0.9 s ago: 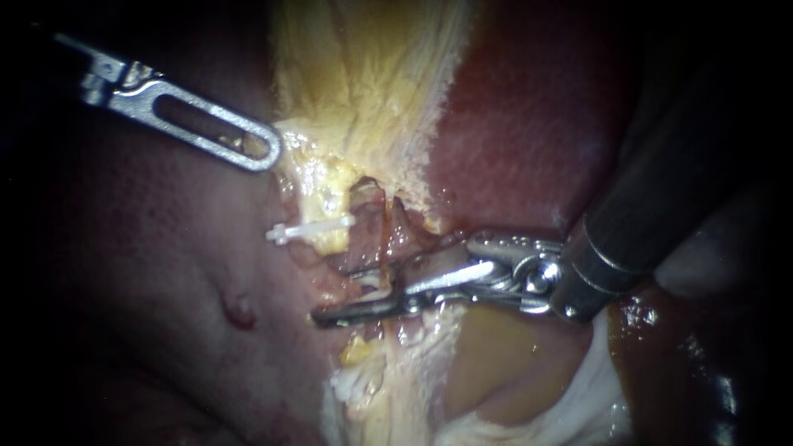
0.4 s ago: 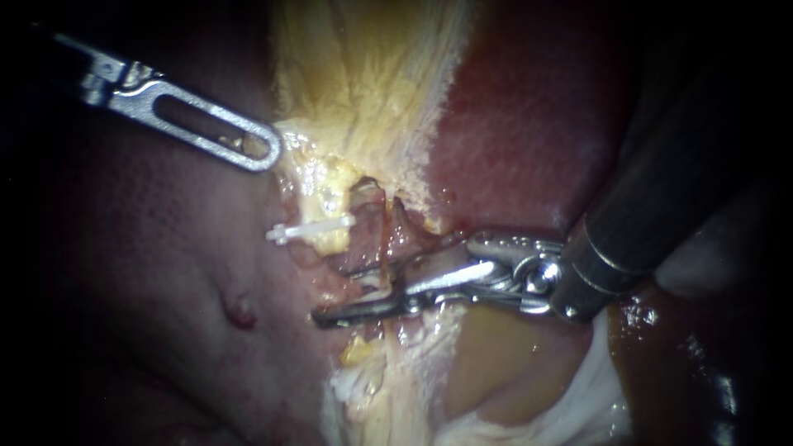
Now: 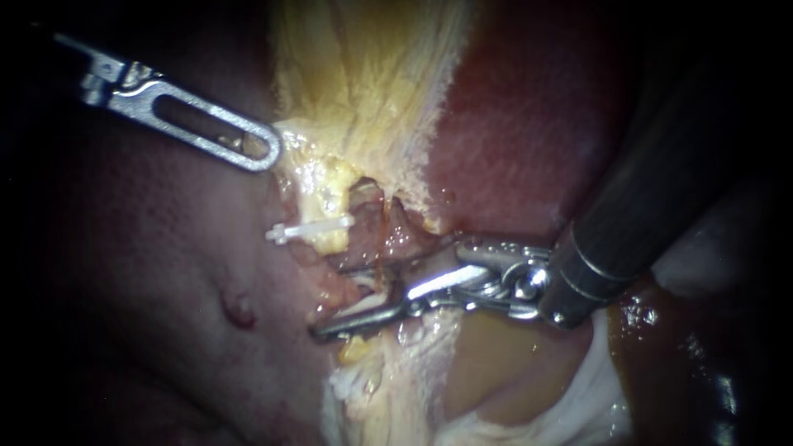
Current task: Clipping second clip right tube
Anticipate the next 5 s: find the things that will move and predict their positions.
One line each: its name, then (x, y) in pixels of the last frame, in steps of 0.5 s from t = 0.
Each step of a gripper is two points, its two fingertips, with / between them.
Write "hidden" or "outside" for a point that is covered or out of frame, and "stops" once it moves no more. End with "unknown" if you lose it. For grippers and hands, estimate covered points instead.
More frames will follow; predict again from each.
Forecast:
white surgical clip: (361, 294) (390, 299) (430, 279) (457, 266) (462, 259) (434, 274) (405, 290) (403, 308) (401, 326) (403, 333) (404, 339)
right gripper: (338, 269)/(313, 332) (365, 275)/(351, 336) (400, 254)/(396, 316) (425, 240)/(423, 304) (431, 234)/(429, 296) (404, 251)/(399, 311) (377, 268)/(369, 326) (368, 284)/(370, 346) (359, 301)/(370, 365) (357, 309)/(373, 374) (356, 317)/(375, 383)

